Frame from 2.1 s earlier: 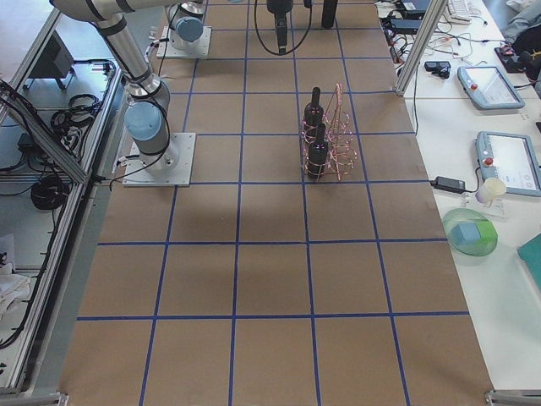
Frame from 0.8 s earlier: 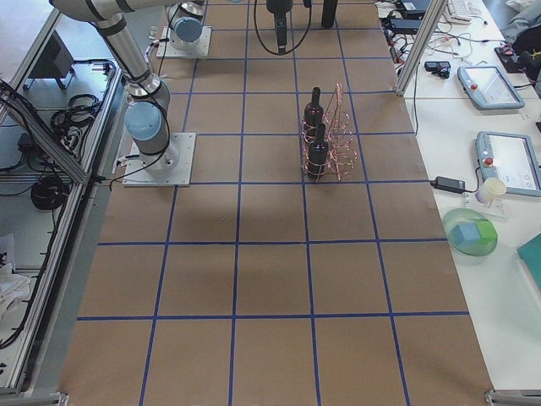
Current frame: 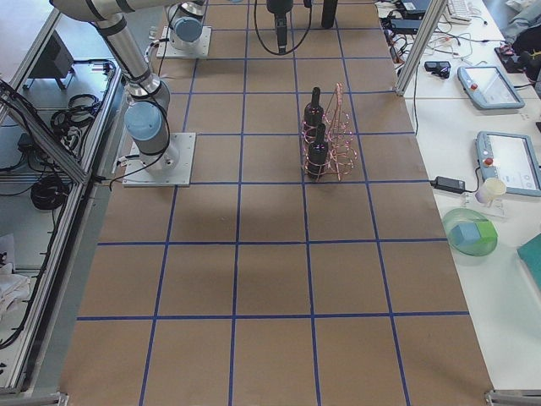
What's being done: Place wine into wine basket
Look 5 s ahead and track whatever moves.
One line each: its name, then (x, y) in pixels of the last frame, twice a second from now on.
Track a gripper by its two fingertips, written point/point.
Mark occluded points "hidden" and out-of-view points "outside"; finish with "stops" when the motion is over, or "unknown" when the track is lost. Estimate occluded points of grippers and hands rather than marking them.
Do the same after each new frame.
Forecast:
dark wine bottle: (329, 8) (329, 8) (328, 9) (327, 10) (326, 13) (313, 31) (299, 51) (290, 67) stops
robot's left gripper: outside outside outside outside outside (319, 9)/(320, 12) (303, 29)/(304, 32) (295, 43)/(295, 45) (298, 43)/(298, 43) (301, 32)/(301, 32) (304, 10)/(305, 12)

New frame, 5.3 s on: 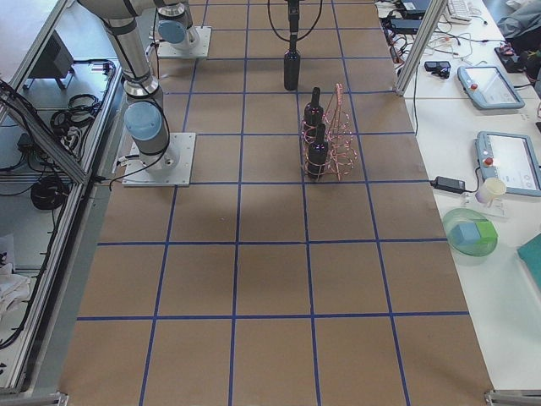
dark wine bottle: (292, 67) (292, 67) (292, 67) (292, 67) (292, 67) (292, 66) (293, 66) (293, 65) (292, 77) (294, 88) (305, 100)
robot's left gripper: outside/(302, 4) outside outside outside outside outside outside outside stops
robot's right gripper: (294, 26)/(294, 42) (297, 21)/(297, 35) (299, 29)/(300, 42) (298, 40)/(298, 53) (297, 44)/(297, 56) (294, 43)/(295, 54) (294, 48)/(294, 53) (295, 46)/(295, 51) (297, 48)/(297, 53) (295, 73)/(297, 79) (300, 84)/(303, 91)

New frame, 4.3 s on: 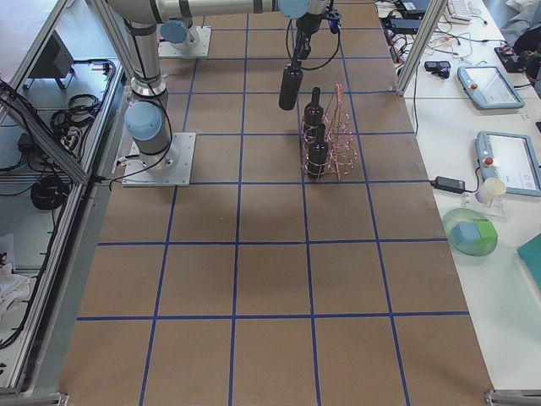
dark wine bottle: (291, 85) (302, 97) (312, 108) (315, 111) (319, 114) (322, 117) (323, 125) (319, 134) stops
robot's right gripper: (296, 63)/(297, 69) (295, 86)/(298, 92) (315, 82)/(318, 88) (324, 87)/(327, 93) (326, 90)/(330, 96) (327, 95)/(330, 101) (329, 102)/(332, 108) (328, 104)/(332, 111) (320, 82)/(331, 98) (299, 55)/(308, 72) (292, 43)/(297, 59)

